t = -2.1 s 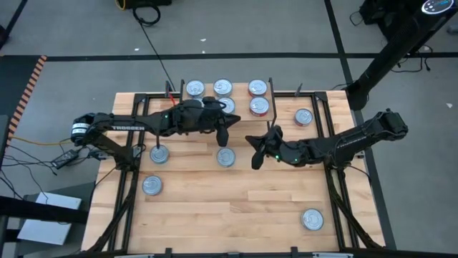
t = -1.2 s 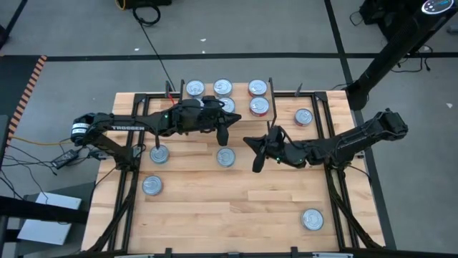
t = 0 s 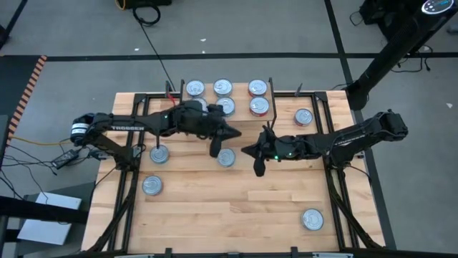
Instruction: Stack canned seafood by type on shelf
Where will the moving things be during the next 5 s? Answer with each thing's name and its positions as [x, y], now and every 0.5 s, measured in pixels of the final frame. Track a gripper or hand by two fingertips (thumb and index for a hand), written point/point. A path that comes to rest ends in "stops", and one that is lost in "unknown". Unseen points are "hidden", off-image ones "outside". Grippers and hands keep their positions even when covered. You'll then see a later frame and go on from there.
robot's left gripper: [241, 133]/[241, 133] [223, 164]/[223, 164] [180, 185]/[180, 185] [152, 194]/[152, 194] [153, 193]/[153, 193] [168, 198]/[168, 198] [180, 195]/[180, 195] [160, 189]/[161, 189] [153, 187]/[153, 187] [167, 190]/[167, 190] [191, 181]/[191, 181]
robot's right gripper: [241, 150]/[242, 150] [254, 158]/[254, 158] [257, 146]/[257, 146] [255, 141]/[255, 141] [254, 140]/[254, 140] [253, 140]/[253, 140] [253, 140]/[253, 139] [253, 146]/[253, 146] stops

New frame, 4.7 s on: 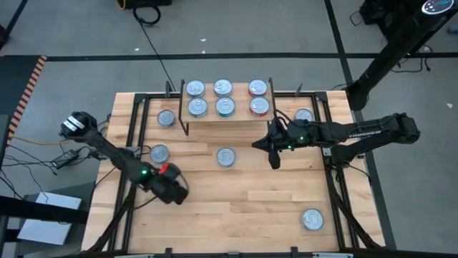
red-labelled seafood can: hidden [182, 188] [183, 188] [194, 189] [206, 187] [213, 183] [218, 179] [220, 177] stops
robot's left gripper: [180, 188]/[180, 188] [179, 177]/[179, 177] [161, 186]/[161, 186] [185, 194]/[185, 194] [198, 199]/[198, 199] [213, 194]/[213, 194] [214, 195]/[214, 195] [214, 173]/[214, 173] [216, 164]/[216, 164] [218, 170]/[218, 170] [216, 163]/[216, 163]
robot's right gripper: [252, 146]/[252, 145] [252, 150]/[252, 150] [254, 159]/[254, 159] [258, 174]/[258, 174] [270, 192]/[270, 191] [268, 202]/[268, 201] [246, 210]/[246, 210] [231, 190]/[232, 186] [230, 186]/[230, 185] [232, 196]/[232, 195] [228, 191]/[228, 191]

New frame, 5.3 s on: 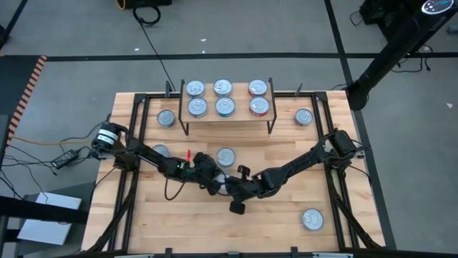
red-labelled seafood can: [223, 184] [227, 190] [230, 193] [230, 193] [229, 197] [229, 199] stops
robot's left gripper: [221, 171]/[221, 171] [220, 183]/[220, 183] [226, 183]/[226, 183] [226, 183]/[226, 183] [228, 186]/[228, 186] [227, 189]/[227, 189] [227, 195]/[227, 195] [226, 194]/[226, 194] [216, 202]/[216, 202] [214, 204]/[214, 204] [214, 205]/[214, 205]
robot's right gripper: [228, 191]/[228, 191] [236, 207]/[236, 206] [235, 204]/[235, 203] [234, 202]/[234, 202] [227, 205]/[227, 205] [231, 203]/[231, 203] [230, 193]/[230, 193] [230, 194]/[230, 193] [233, 193]/[233, 190] [237, 209]/[234, 198] [235, 205]/[228, 191]

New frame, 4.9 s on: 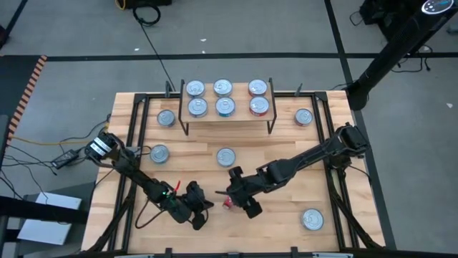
red-labelled seafood can: [230, 201] [230, 200] [229, 201] [228, 198] [238, 141] [247, 113] [255, 85] stops
human hand: outside outside outside outside outside outside [298, 257]/[301, 252] [297, 253]/[302, 247] [296, 250]/[303, 242] stops
robot's left gripper: [214, 205]/[214, 205] [214, 205]/[214, 206] [213, 207]/[213, 207] [215, 208]/[215, 208] [226, 185]/[226, 186] [230, 157]/[230, 157] [231, 145]/[231, 145] stops
robot's right gripper: [235, 206]/[229, 193] [235, 204]/[228, 191] [235, 206]/[228, 195] [232, 200]/[229, 193] [242, 145]/[242, 137] [254, 89]/[255, 80] [257, 88]/[257, 81] [258, 86]/[259, 79] [259, 85]/[260, 77] [259, 86]/[260, 78] [259, 93]/[261, 81]

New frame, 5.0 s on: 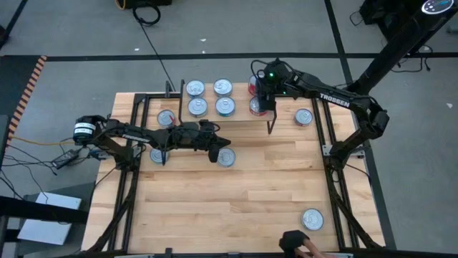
robot's left gripper: [231, 142]/[231, 142] [231, 143]/[231, 143] [229, 142]/[229, 142] [220, 136]/[220, 136] [212, 143]/[212, 143] [212, 142]/[212, 142] [215, 140]/[215, 141] [215, 152]/[217, 154] stops
robot's right gripper: [259, 93]/[261, 81] [260, 93]/[262, 81] [261, 87]/[264, 80] [245, 115]/[245, 115] [235, 128]/[235, 128] [234, 132]/[234, 132] [234, 128]/[234, 128] [235, 125]/[235, 124] [234, 124]/[234, 123] [234, 128]/[234, 128] [234, 133]/[234, 133]

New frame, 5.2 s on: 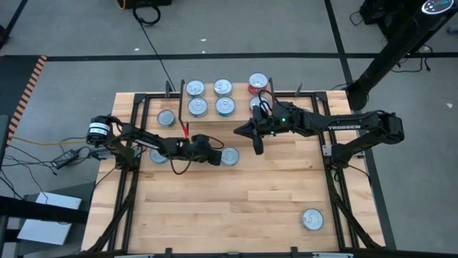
teal-labelled seafood can: [230, 156] [231, 156] [233, 156] [233, 156] [233, 156] [233, 156] [233, 156] [235, 156] [239, 161] [242, 171] [248, 172]
robot's left gripper: [214, 155]/[218, 156] [216, 156]/[220, 157] [222, 155]/[225, 156] [221, 154]/[225, 155] [221, 152]/[225, 153] [222, 151]/[226, 152] [221, 150]/[225, 151] [227, 151]/[231, 153] [230, 157]/[230, 157] [236, 166]/[236, 166] [243, 163]/[243, 163]
robot's right gripper: [234, 132]/[234, 131] [233, 129]/[233, 129] [233, 129]/[233, 129] [233, 129]/[233, 129] [233, 129]/[233, 129] [233, 129]/[233, 129] [233, 129]/[233, 129] [233, 129]/[233, 129] [234, 130]/[234, 130] [252, 140]/[252, 140] [270, 157]/[270, 153]

